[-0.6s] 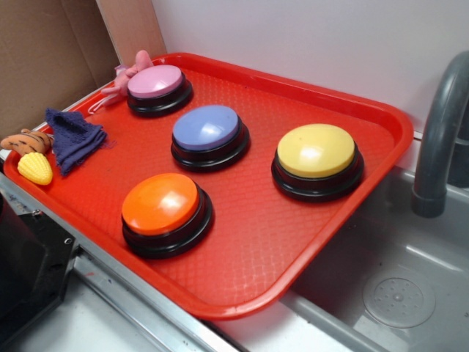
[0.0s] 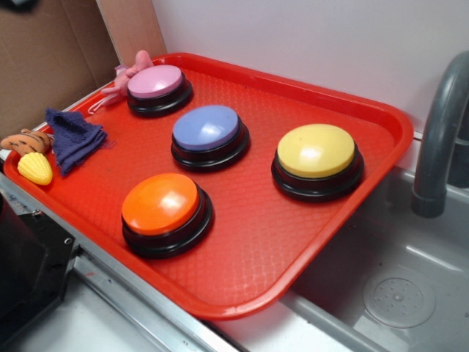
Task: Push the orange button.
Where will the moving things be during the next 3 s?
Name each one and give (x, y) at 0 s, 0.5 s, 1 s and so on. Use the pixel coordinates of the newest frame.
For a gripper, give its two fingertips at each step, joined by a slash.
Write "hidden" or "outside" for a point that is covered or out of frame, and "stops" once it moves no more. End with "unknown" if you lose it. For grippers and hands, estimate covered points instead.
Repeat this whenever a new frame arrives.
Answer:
robot's right gripper: (14, 21)/(46, 39) (96, 166)/(120, 201) (170, 198)/(195, 235) (171, 146)/(195, 183) (128, 99)/(153, 133) (108, 84)/(136, 115) (73, 65)/(106, 90)

